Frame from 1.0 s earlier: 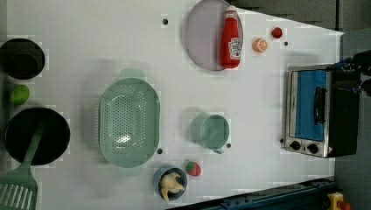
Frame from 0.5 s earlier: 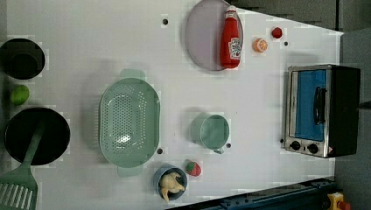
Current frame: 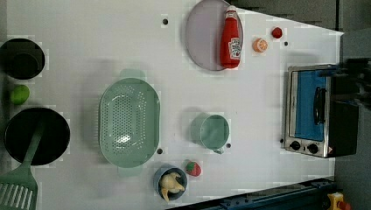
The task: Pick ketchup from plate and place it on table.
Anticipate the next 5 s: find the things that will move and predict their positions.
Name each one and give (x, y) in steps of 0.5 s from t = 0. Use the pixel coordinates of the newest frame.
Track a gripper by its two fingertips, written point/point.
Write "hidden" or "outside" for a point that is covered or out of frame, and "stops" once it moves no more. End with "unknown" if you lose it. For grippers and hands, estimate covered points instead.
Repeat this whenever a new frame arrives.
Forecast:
red ketchup bottle: (231, 40) (231, 40) (231, 40) (230, 37) (229, 34) (229, 31) (231, 31) (242, 35) (307, 24) (335, 56) (310, 69)
black robot gripper: (318, 75)/(333, 97) (253, 78)/(272, 91) (243, 63)/(262, 72) (233, 55)/(249, 62) (223, 49)/(236, 54) (216, 45)/(227, 48) (220, 45)/(226, 48) (231, 49)/(238, 53) (290, 39)/(297, 44) (317, 68)/(325, 72) (294, 80)/(302, 84)

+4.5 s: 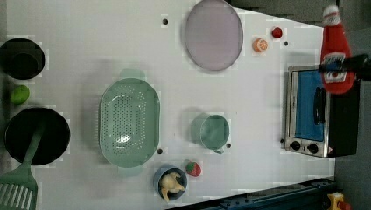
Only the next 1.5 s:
red ketchup bottle: (336, 55) (311, 68) (287, 81) (262, 94)
black robot gripper: (318, 68)/(326, 72) (295, 80)/(303, 83) (273, 92)/(280, 94) (250, 104)/(257, 106)

